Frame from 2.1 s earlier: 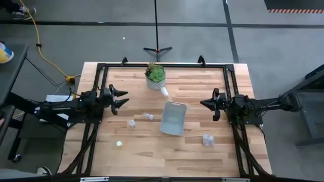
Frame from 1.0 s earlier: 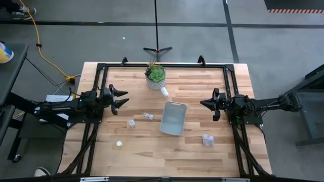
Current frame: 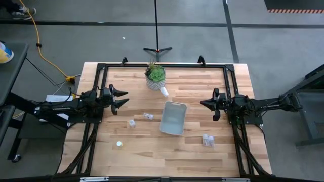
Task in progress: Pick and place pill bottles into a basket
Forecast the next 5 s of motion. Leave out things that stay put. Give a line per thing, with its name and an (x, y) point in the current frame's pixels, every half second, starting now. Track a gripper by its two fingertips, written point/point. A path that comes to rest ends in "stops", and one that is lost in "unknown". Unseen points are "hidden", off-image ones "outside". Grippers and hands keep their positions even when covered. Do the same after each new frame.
robot's right gripper: (200, 102)/(200, 102) (200, 102)/(200, 102) (200, 102)/(200, 102) (200, 101)/(200, 101) (200, 100)/(200, 100) (202, 93)/(202, 93) (205, 91)/(205, 91) (206, 90)/(205, 90) (209, 88)/(208, 87) (191, 91)/(193, 88) (172, 87)/(176, 84)

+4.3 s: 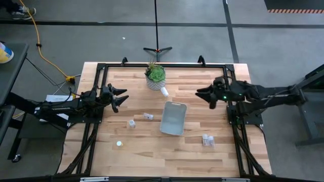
white pill bottle: (165, 92) hidden hidden hidden hidden hidden hidden (164, 92) (163, 93) (163, 93) (166, 102)
robot's right gripper: (196, 93)/(197, 91) (180, 84)/(185, 81) (165, 88)/(169, 85) (161, 91)/(165, 88) (162, 94)/(167, 90) (161, 96)/(168, 92) (162, 95)/(168, 91) (163, 96)/(167, 94) (163, 97)/(166, 95) (161, 95)/(163, 93) (170, 107)/(172, 103)

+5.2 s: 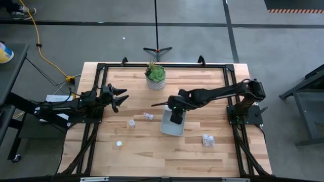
white pill bottle: (169, 108) hidden hidden hidden (171, 115) stops
robot's right gripper: (172, 111)/(173, 107) (173, 113)/(174, 109) (172, 115)/(173, 110) (172, 113)/(175, 108) (188, 110)/(194, 108) (201, 137)/(207, 135) (199, 137)/(206, 134) (200, 136)/(207, 134) (199, 139)/(206, 137) (200, 139)/(204, 137) (198, 135)/(202, 134)

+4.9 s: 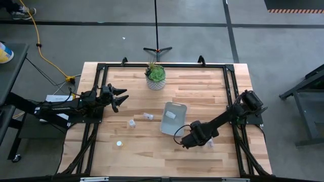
clear pill bottle with white cap: (204, 142) hidden hidden hidden hidden (172, 112) stops
clear pill bottle with white cap: (211, 143) (210, 143) (209, 143) (209, 143) (207, 143) (208, 143) (208, 143) (207, 144) (207, 144) (207, 144) (199, 136)
robot's right gripper: (198, 138)/(203, 137) (186, 119)/(190, 117) (173, 106)/(177, 103) (173, 112)/(175, 109) (172, 115)/(175, 110) (178, 105)/(184, 101) (198, 134)/(204, 131) (201, 143)/(208, 141) (202, 141)/(209, 138) (202, 142)/(208, 139) (202, 143)/(206, 142)

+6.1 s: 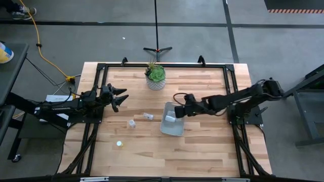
robot's left gripper: (126, 90)/(128, 96) (126, 90)/(128, 96) (126, 90)/(128, 96) (126, 90)/(128, 96) (126, 90)/(128, 96) (125, 87)/(128, 93) (124, 85)/(127, 90) (124, 85)/(127, 90) (126, 88)/(128, 94) (129, 92)/(130, 98) (143, 101)/(143, 108)
robot's right gripper: (175, 112)/(178, 111) (179, 114)/(183, 114) (179, 115)/(184, 115) (173, 109)/(177, 108) (185, 108)/(185, 105) (197, 103)/(197, 103) (193, 103)/(193, 103) (202, 101)/(202, 101) (205, 99)/(205, 99) stops

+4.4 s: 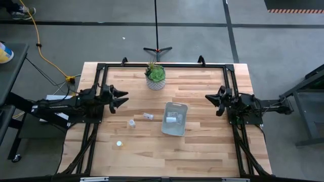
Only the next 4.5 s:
clear pill bottle with white cap: (148, 116) (148, 116) (148, 116) (148, 116) (148, 116) (150, 114) (158, 114) (154, 118) stops
robot's left gripper: (128, 93)/(129, 98) (140, 99)/(141, 106) (151, 107)/(151, 115) (149, 113)/(148, 120) (148, 113)/(147, 120) (151, 113)/(151, 118) (161, 106)/(161, 112) (157, 110)/(157, 113) (157, 115)/(157, 124) (154, 116)/(156, 124)

